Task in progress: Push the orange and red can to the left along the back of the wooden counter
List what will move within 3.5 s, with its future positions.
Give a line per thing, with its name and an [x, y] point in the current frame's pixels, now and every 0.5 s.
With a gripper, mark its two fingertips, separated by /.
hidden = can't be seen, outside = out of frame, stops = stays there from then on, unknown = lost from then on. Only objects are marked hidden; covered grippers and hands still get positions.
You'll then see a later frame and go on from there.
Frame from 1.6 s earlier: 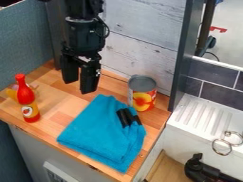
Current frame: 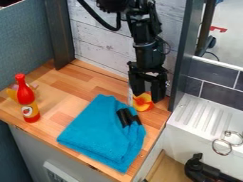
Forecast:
orange and red can: [142, 93] [141, 93] [138, 91] [131, 87] [111, 82] [93, 77] [94, 74] [94, 72]
black robot gripper: [139, 94]/[158, 101] [147, 96]/[166, 102] [150, 99]/[171, 105] [144, 101]/[166, 106] [122, 94]/[142, 97] [94, 91]/[113, 93] [79, 82]/[98, 83] [72, 83]/[91, 83]

